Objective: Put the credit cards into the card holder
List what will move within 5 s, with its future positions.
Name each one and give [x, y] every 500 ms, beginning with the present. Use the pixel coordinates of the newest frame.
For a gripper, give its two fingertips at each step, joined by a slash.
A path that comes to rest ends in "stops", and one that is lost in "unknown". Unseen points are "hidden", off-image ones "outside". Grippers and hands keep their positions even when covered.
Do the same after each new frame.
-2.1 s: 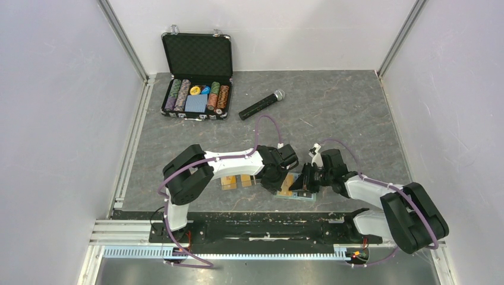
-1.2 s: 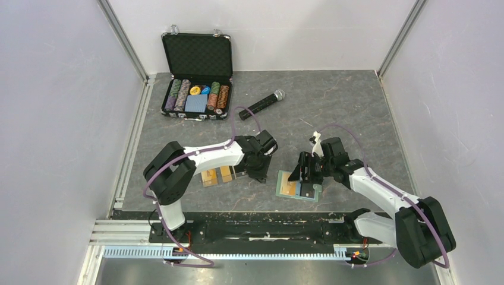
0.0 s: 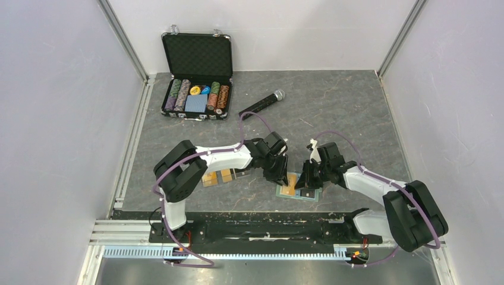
green card holder: [298, 187] [298, 187] [298, 187] [298, 187] [298, 187] [297, 187] [295, 186] [285, 185] stops
gold credit card: [288, 183] [289, 183] [289, 183] [289, 183] [289, 183] [289, 183] [288, 182] [278, 181] stops
robot's left gripper: [283, 184]/[287, 185] [279, 184]/[284, 185] [286, 185]/[287, 185] [281, 184]/[285, 184] [281, 186]/[284, 186] [283, 185]/[283, 185] [282, 183]/[282, 183] [275, 180]/[277, 180] [286, 182]/[289, 183] [271, 185]/[276, 186] [267, 180]/[272, 180]
robot's right gripper: [295, 187]/[296, 187] [295, 187]/[295, 187] [294, 187]/[294, 187] [294, 187]/[294, 187] [294, 187]/[294, 187] [294, 187]/[294, 187] [293, 178]/[294, 178] [294, 178]/[297, 178] [294, 183]/[300, 183] [295, 183]/[300, 183] [285, 186]/[286, 186]

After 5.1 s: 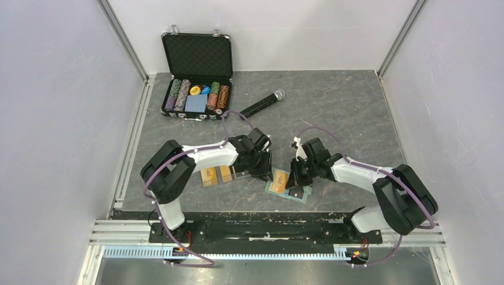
gold credit card: [279, 182] [280, 183] [280, 183] [281, 182] [282, 181] hidden hidden [298, 187] stops
robot's left gripper: [268, 180]/[273, 180] [274, 182]/[277, 182] [273, 182]/[276, 182] [273, 182]/[274, 182] [277, 181]/[277, 181] [287, 183]/[287, 183] [294, 185]/[295, 185] [304, 191]/[307, 192] [274, 165]/[278, 165] [225, 158]/[232, 155] [203, 164]/[212, 162]
robot's right gripper: [286, 187]/[286, 187] [287, 187]/[287, 187] [287, 187]/[287, 187] [287, 187]/[287, 187] [287, 187]/[287, 187] [288, 185]/[288, 185] [305, 182]/[305, 182] [309, 164]/[309, 164] [286, 163]/[288, 162] [241, 159]/[247, 158] [218, 173]/[226, 171]

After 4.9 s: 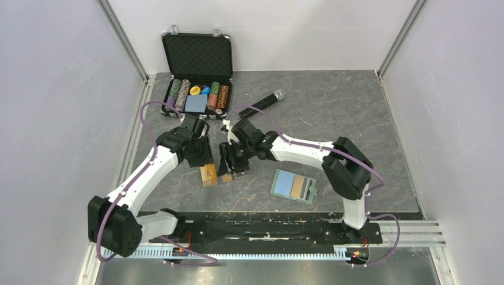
robot's left gripper: [204, 164]/[213, 162] [201, 167]/[206, 166] [202, 171]/[205, 170] [203, 167]/[205, 167] [204, 167]/[205, 166] [204, 167]/[205, 166] [203, 174]/[203, 174] [206, 178]/[206, 178] stops
robot's right gripper: [220, 174]/[227, 172] [209, 173]/[216, 172] [213, 177]/[213, 177] [211, 177]/[211, 177] [209, 177]/[209, 177] [208, 180]/[214, 178] [212, 178]/[222, 175] [215, 178]/[222, 176] [216, 178]/[222, 176] [220, 175]/[220, 175] [212, 175]/[214, 174]

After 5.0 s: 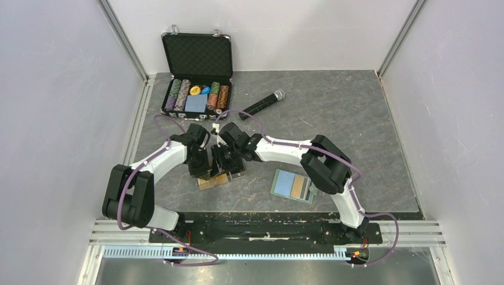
gold credit card: [213, 171] [216, 165] [244, 158] [283, 168] [298, 182] [299, 190] [298, 191] [297, 186] [295, 184] stops
robot's left gripper: [208, 178]/[208, 178] [207, 178]/[207, 178] [210, 152]/[215, 150] [253, 166]/[255, 166] [274, 181]/[275, 181] [274, 187]/[274, 187] stops
robot's right gripper: [212, 175]/[215, 174] [217, 174]/[217, 174] [243, 154]/[243, 154] [290, 174]/[290, 174] [300, 190]/[300, 190] [301, 196]/[301, 196] [300, 196]/[300, 196] [298, 191]/[298, 191] [297, 187]/[297, 187] [293, 189]/[293, 189] [288, 187]/[293, 188]

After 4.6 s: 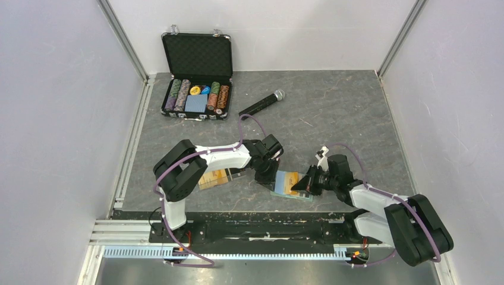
robot's left gripper: [274, 190]/[274, 190] [274, 190]/[274, 190] [274, 190]/[274, 190] [274, 190]/[274, 190] [268, 183]/[274, 184] [267, 181]/[276, 181] [273, 182]/[280, 182] [280, 179]/[285, 178] [289, 182]/[293, 181] [291, 187]/[293, 186] [288, 192]/[288, 192]
robot's right gripper: [292, 189]/[292, 189] [289, 184]/[296, 186] [292, 186]/[299, 187] [284, 188]/[289, 188] [285, 182]/[290, 182] [300, 185]/[306, 185] [309, 188]/[314, 187] [309, 187]/[311, 187] [297, 189]/[298, 189] [298, 186]/[300, 186] [298, 181]/[299, 181]

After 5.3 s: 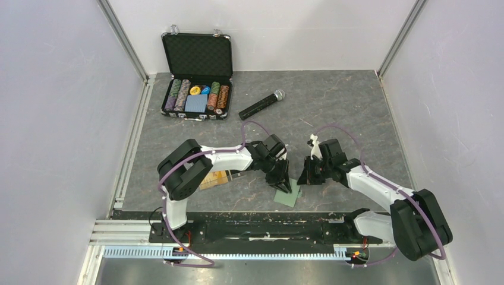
robot's left gripper: [289, 192]/[291, 191] [299, 192]/[303, 193] [298, 190]/[301, 191] [287, 185]/[287, 185] [286, 191]/[287, 191] [294, 189]/[298, 190] [296, 191]/[299, 191] [299, 190]/[301, 190] [297, 191]/[297, 191] [293, 188]/[293, 188] [292, 188]/[292, 188]

